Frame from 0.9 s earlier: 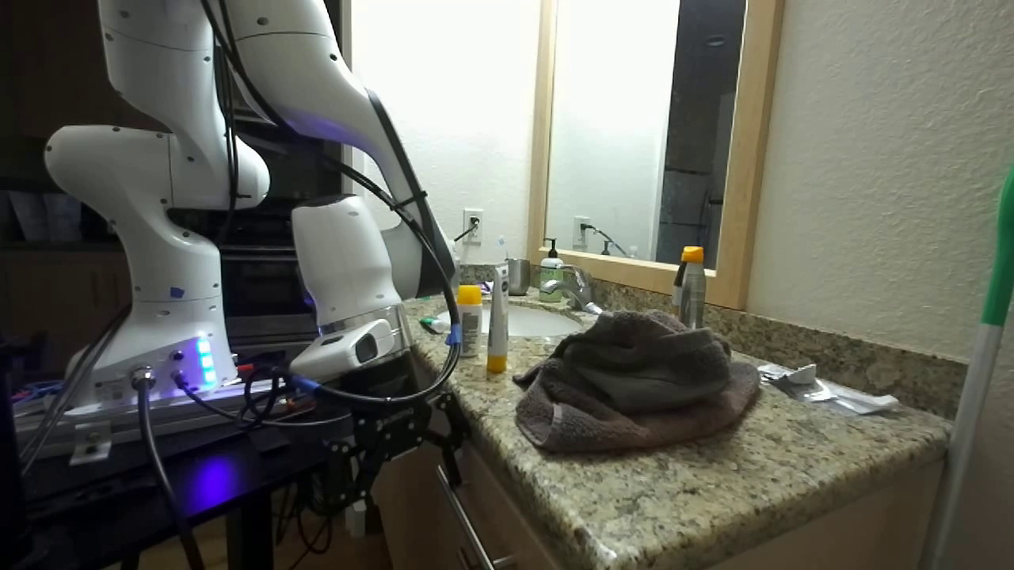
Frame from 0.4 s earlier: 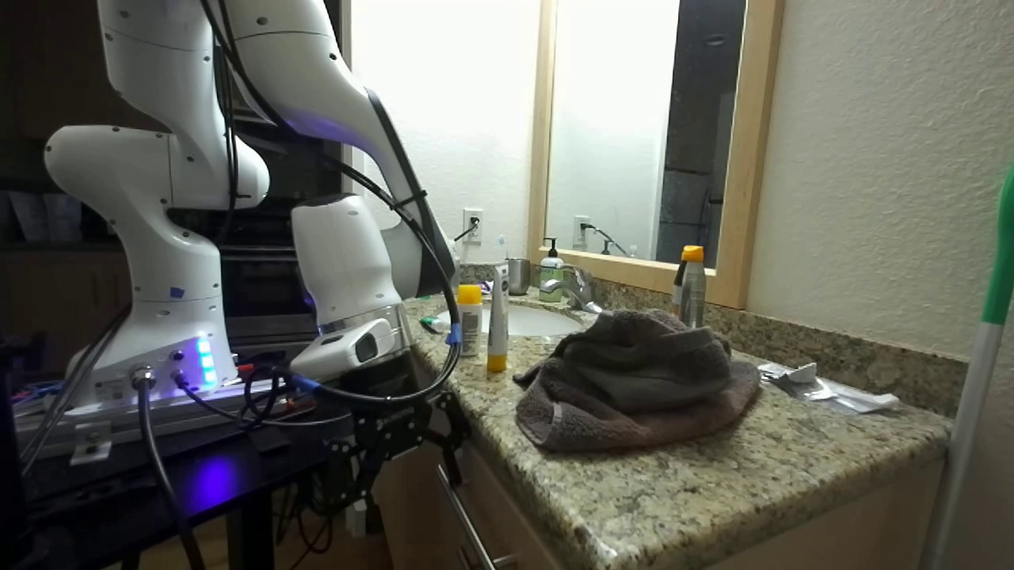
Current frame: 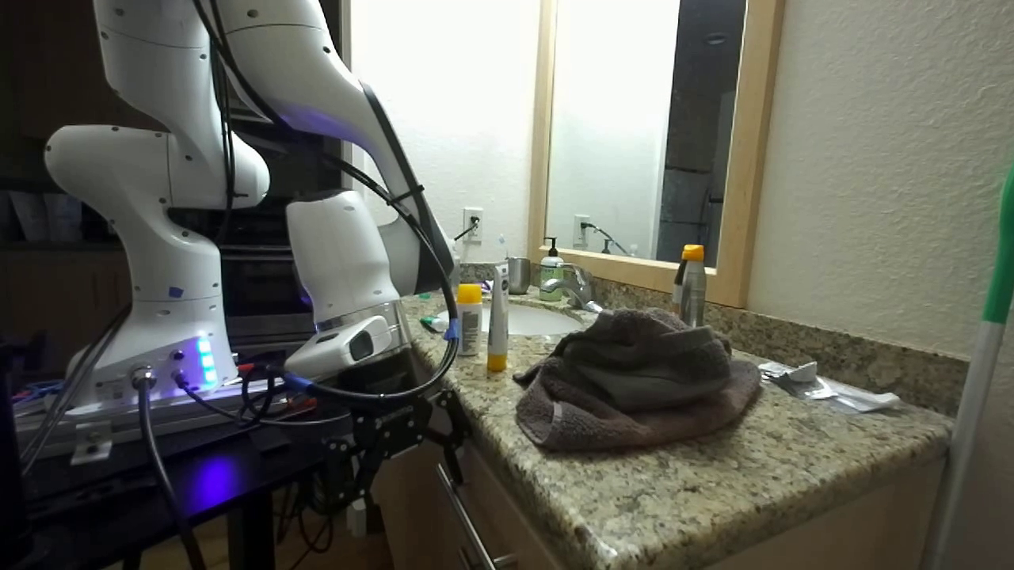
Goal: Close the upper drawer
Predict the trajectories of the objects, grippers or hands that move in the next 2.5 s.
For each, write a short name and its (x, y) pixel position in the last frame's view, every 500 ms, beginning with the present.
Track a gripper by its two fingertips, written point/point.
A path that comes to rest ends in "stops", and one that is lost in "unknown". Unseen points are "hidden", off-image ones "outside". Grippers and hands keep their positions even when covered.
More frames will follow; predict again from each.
gripper: (379, 527)/(453, 485) (385, 523)/(466, 472) (340, 560)/(418, 517) outside/(432, 544) (383, 545)/(461, 501) (385, 512)/(456, 464)

